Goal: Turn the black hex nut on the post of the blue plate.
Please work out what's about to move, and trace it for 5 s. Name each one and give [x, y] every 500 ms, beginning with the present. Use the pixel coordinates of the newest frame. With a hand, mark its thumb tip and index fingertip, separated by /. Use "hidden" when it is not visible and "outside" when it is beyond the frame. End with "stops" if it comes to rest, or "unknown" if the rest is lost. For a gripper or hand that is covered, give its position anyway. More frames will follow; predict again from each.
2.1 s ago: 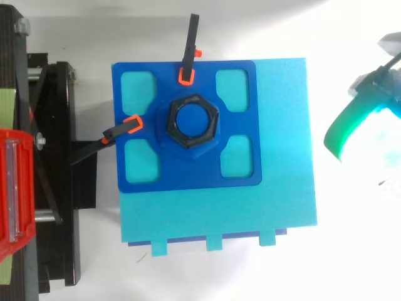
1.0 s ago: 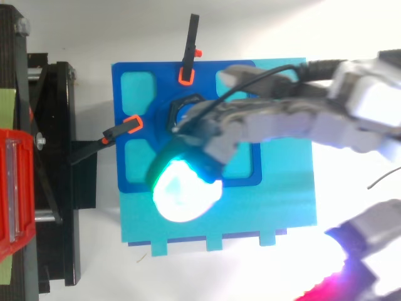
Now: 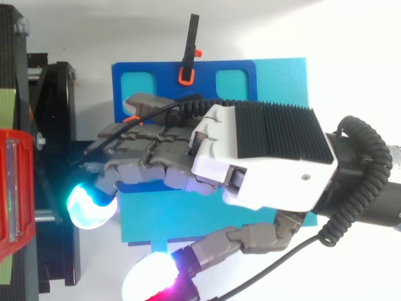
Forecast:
five-fingered robot hand: [135, 295]/[88, 218] [143, 288]/[98, 214] [166, 261]/[123, 191] [179, 231]/[139, 161] [185, 218]/[146, 149] [193, 207]/[152, 142] [202, 188]/[155, 128] [215, 161]/[164, 106] [232, 133]/[177, 81] [216, 150]/[156, 91] [184, 215]/[126, 143]

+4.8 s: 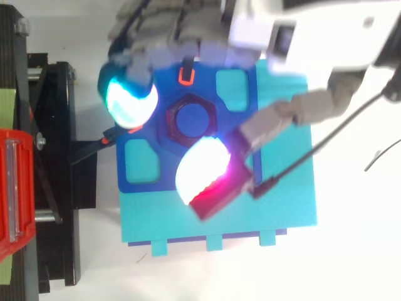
five-fingered robot hand: [190, 184]/[128, 114] [175, 262]/[123, 186] [185, 252]/[141, 186] [190, 239]/[147, 177] [193, 225]/[149, 164] [198, 209]/[151, 149] [202, 195]/[153, 135] [211, 178]/[155, 119] [223, 155]/[164, 100] [208, 178]/[150, 118] [185, 211]/[130, 146]

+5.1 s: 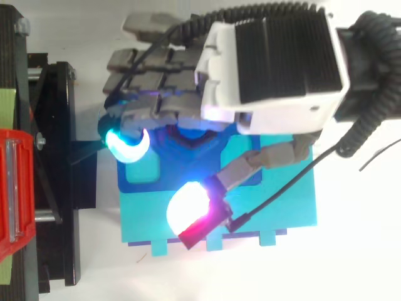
five-fingered robot hand: [180, 218]/[126, 151] [194, 228]/[145, 166] [198, 233]/[152, 172] [193, 225]/[145, 162] [199, 208]/[149, 147] [207, 193]/[153, 134] [213, 179]/[154, 122] [226, 160]/[163, 106] [232, 154]/[167, 99] [204, 182]/[141, 119] [196, 206]/[138, 143]

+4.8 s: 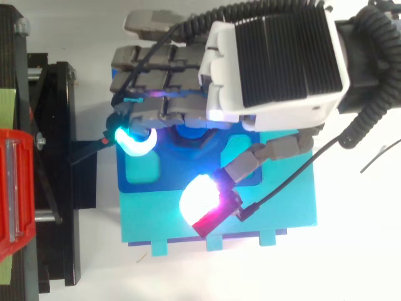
five-fingered robot hand: [193, 209]/[135, 145] [201, 201]/[143, 139] [209, 192]/[151, 133] [221, 174]/[159, 119] [235, 152]/[171, 100] [234, 163]/[171, 110] [223, 195]/[162, 138] [215, 219]/[156, 160] [217, 212]/[158, 154] [218, 204]/[159, 147] [224, 187]/[158, 130]

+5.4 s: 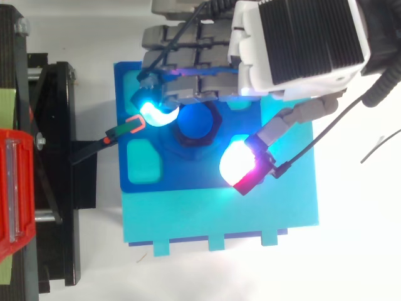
five-fingered robot hand: [232, 171]/[159, 115] [236, 164]/[167, 108] [236, 161]/[169, 103] [218, 184]/[151, 121] [204, 214]/[140, 148] [209, 210]/[146, 147] [213, 206]/[152, 145] [219, 198]/[156, 140] [226, 186]/[159, 130] [232, 174]/[162, 119] [239, 162]/[167, 108]

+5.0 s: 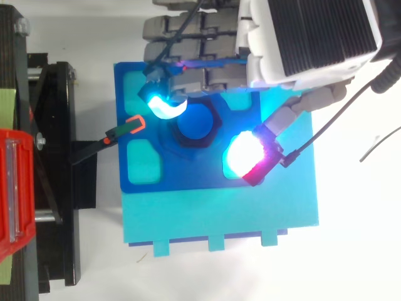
five-fingered robot hand: [239, 162]/[167, 108] [242, 156]/[174, 101] [216, 184]/[148, 121] [209, 225]/[146, 162] [213, 222]/[155, 163] [215, 208]/[157, 152] [218, 194]/[158, 145] [221, 181]/[158, 139] [223, 171]/[157, 135] [227, 157]/[156, 132] [220, 167]/[154, 136]

